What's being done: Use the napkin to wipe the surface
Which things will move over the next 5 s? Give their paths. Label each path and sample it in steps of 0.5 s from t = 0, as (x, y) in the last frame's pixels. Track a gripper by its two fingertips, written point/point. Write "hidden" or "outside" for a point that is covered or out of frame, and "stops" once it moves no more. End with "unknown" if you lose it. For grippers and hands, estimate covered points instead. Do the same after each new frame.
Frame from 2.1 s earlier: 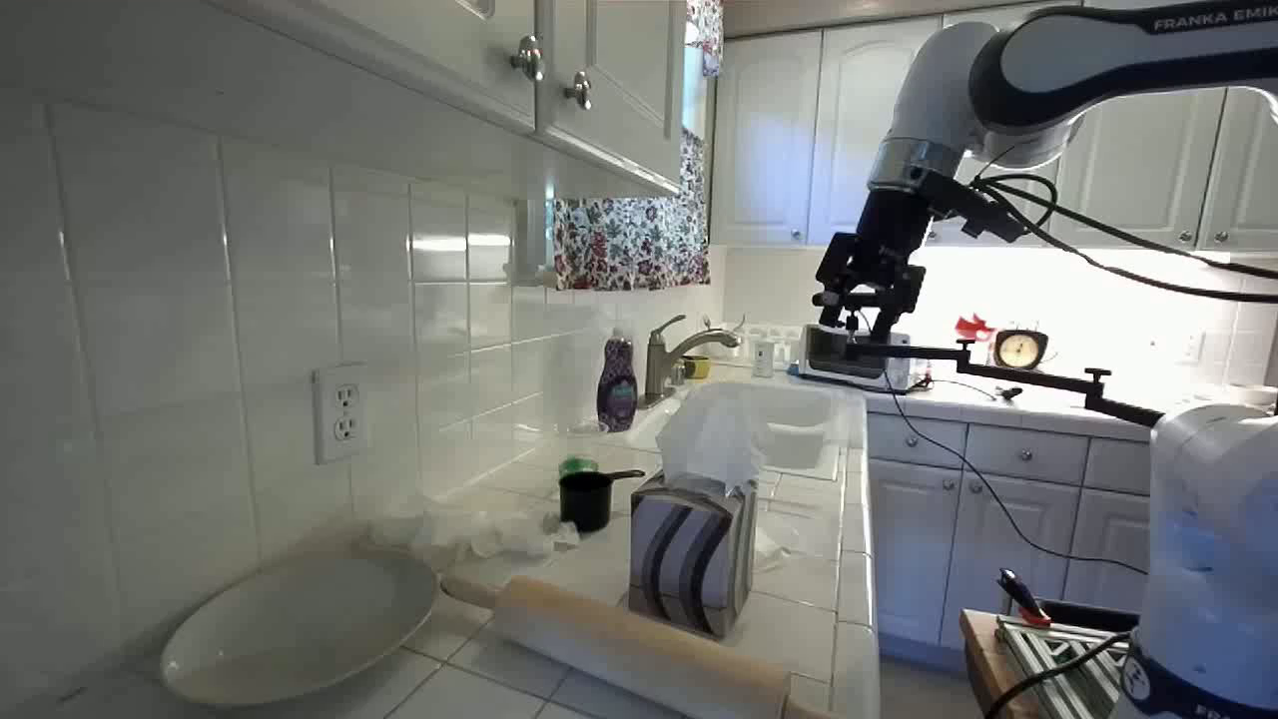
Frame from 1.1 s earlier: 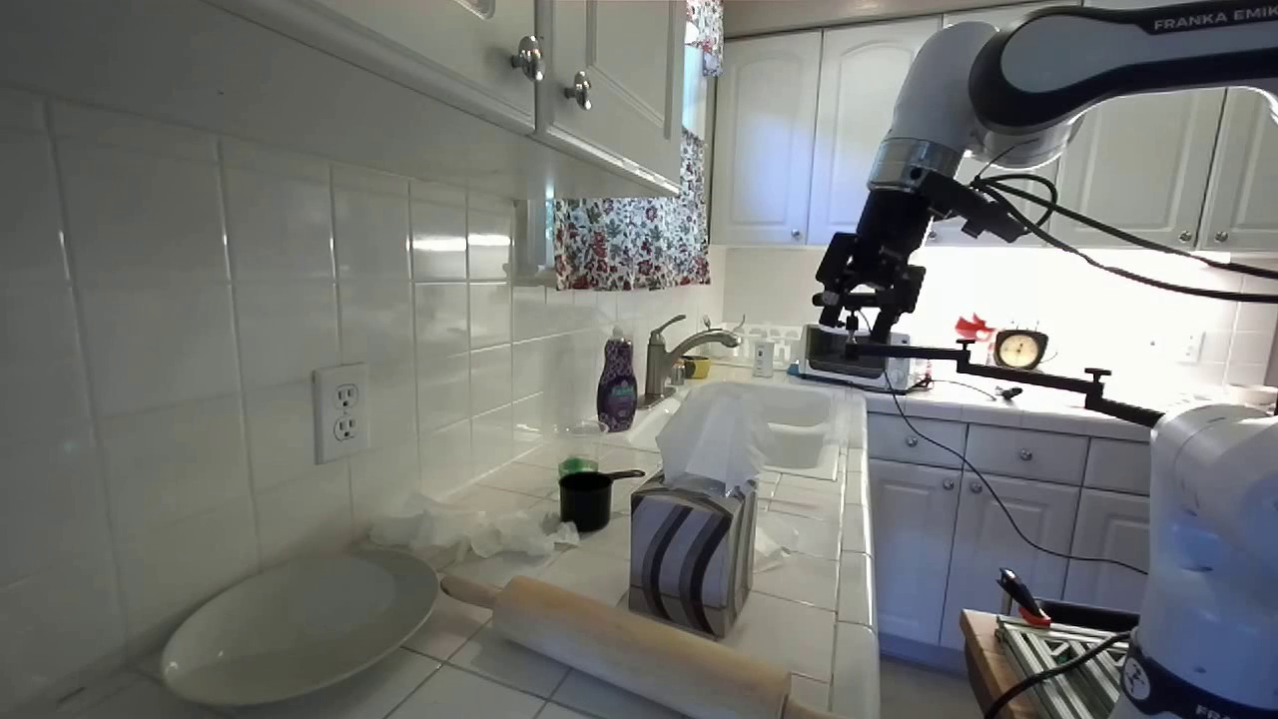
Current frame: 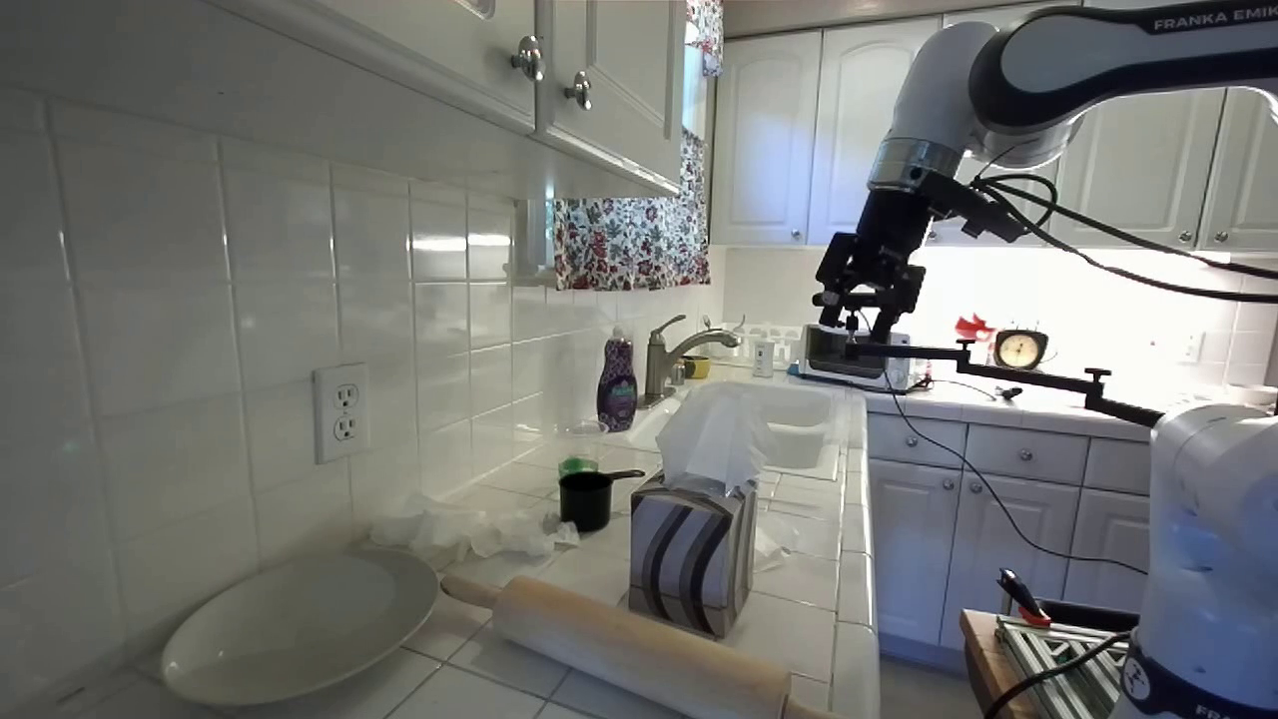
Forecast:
gripper: (874, 341)/(828, 327) (875, 343)/(828, 330) (868, 344)/(835, 344) (838, 348)/(822, 353) (837, 349)/(820, 355) (807, 377)/(793, 386) (784, 405)/(766, 412) (775, 419)/(756, 427) (763, 426)/(736, 433) (744, 466)/(717, 480) (735, 481)/(707, 496)

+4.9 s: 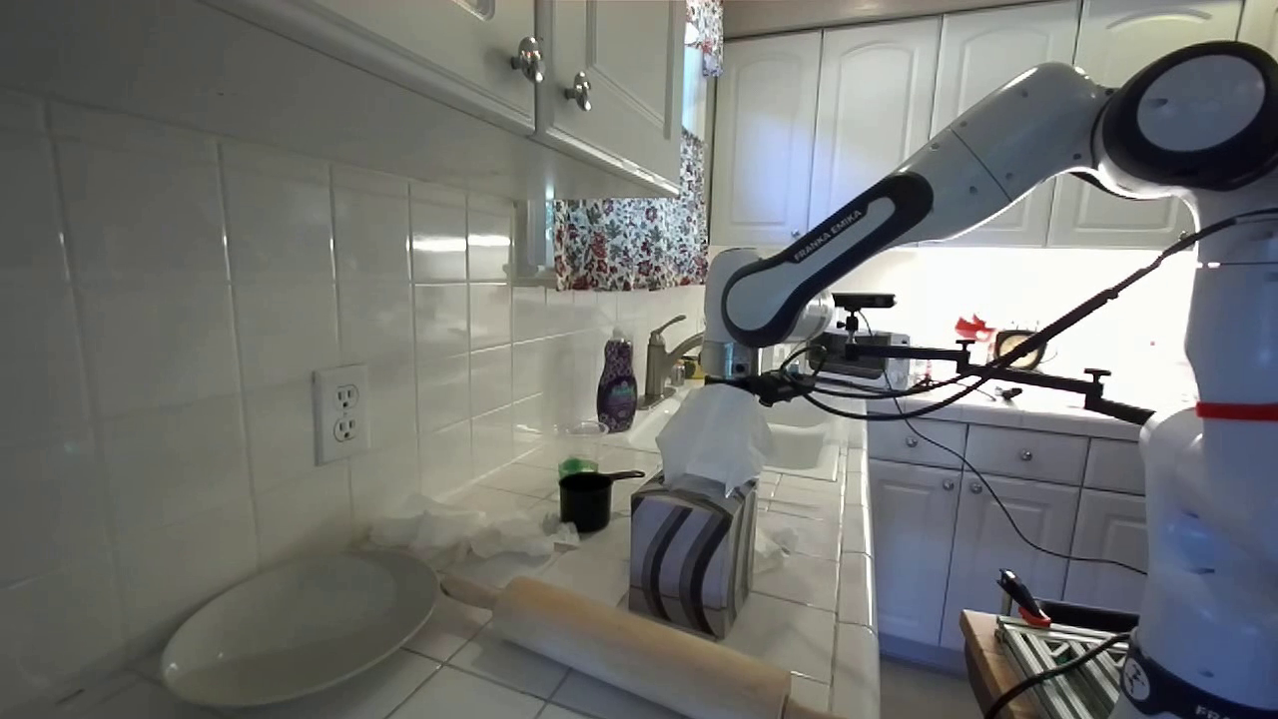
white paper napkin: (733, 537) (733, 537) (733, 537) (733, 537) (733, 537) (733, 537) (730, 533) (726, 528) (723, 524) (716, 519) (701, 517)
gripper: (737, 478)/(710, 493) (726, 494)/(704, 508) (717, 508)/(710, 513) (713, 510)/(713, 511) (712, 493)/(699, 502) (719, 485)/(692, 502) (714, 495)/(689, 511) (704, 507)/(696, 512) (699, 498)/(699, 498) (692, 486)/(691, 486) (686, 502)/(685, 502)

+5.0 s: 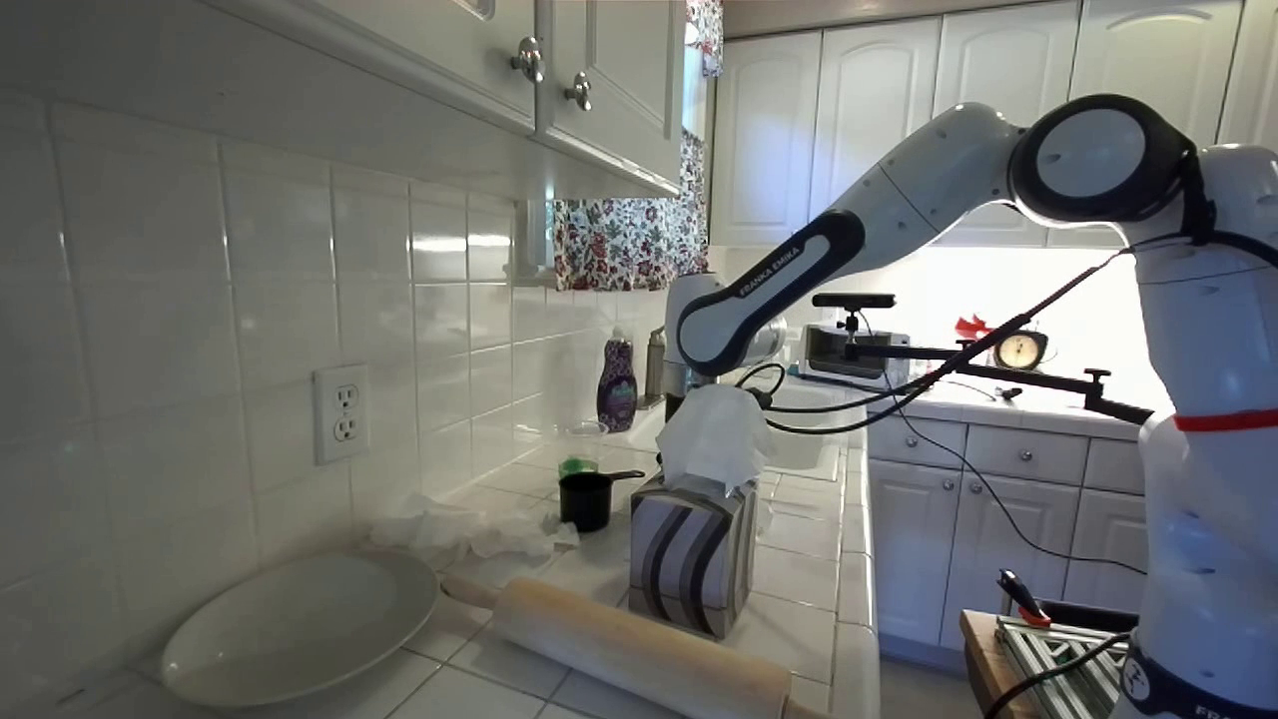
white paper napkin: (701, 517) hidden (667, 519) (662, 519) (663, 518) (672, 514) (675, 511) (667, 513) (647, 519) (649, 518) (656, 514)
black measuring cup: (589, 499) (589, 499) (589, 499) (589, 499) (589, 499) (589, 499) (589, 499) (586, 501) (569, 511) stops
gripper: (686, 502)/(685, 502) (676, 507)/(675, 508) (669, 509)/(669, 510) (654, 512)/(654, 512) (658, 513)/(658, 514) (671, 503)/(671, 504) (666, 487)/(666, 487) (652, 493)/(651, 494) (636, 504)/(636, 504) (646, 509)/(646, 509) (653, 494)/(652, 495)

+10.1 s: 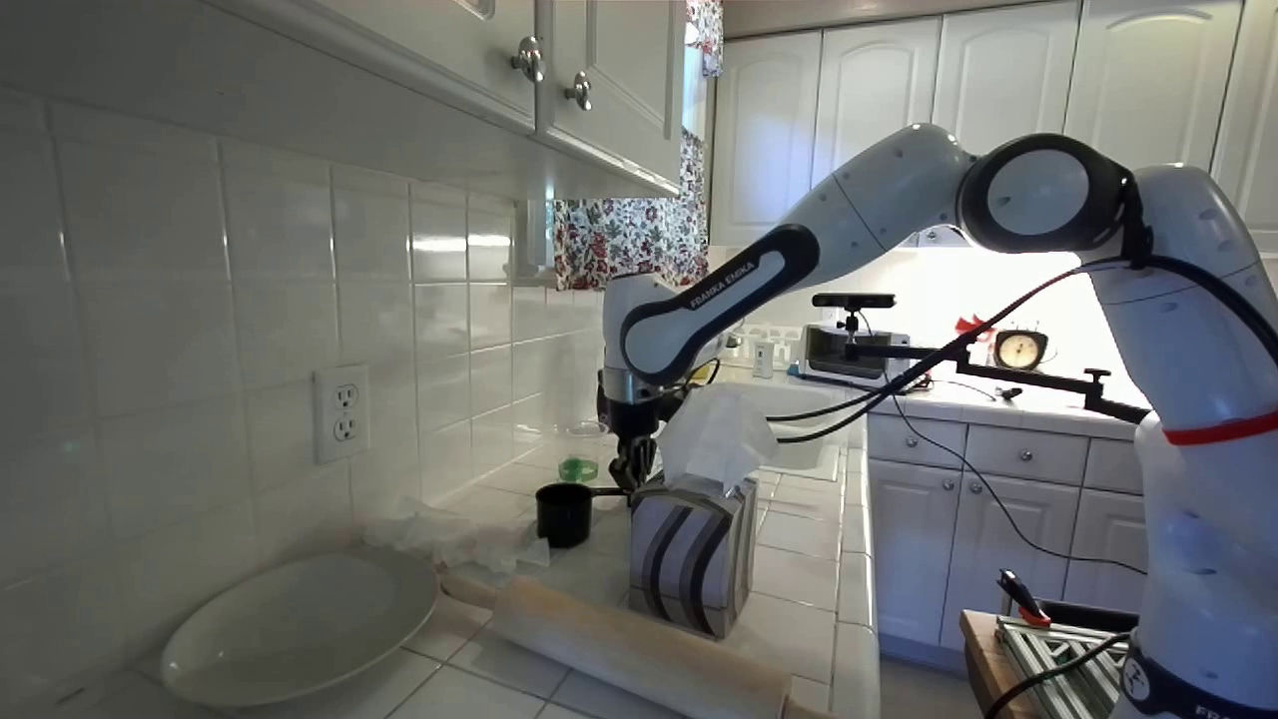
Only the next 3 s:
gripper: (635, 506)/(635, 506) (635, 505)/(633, 507) (642, 474)/(625, 491) (673, 447)/(642, 468) (699, 430)/(672, 454) (694, 412)/(669, 436) (691, 408)/(666, 430)

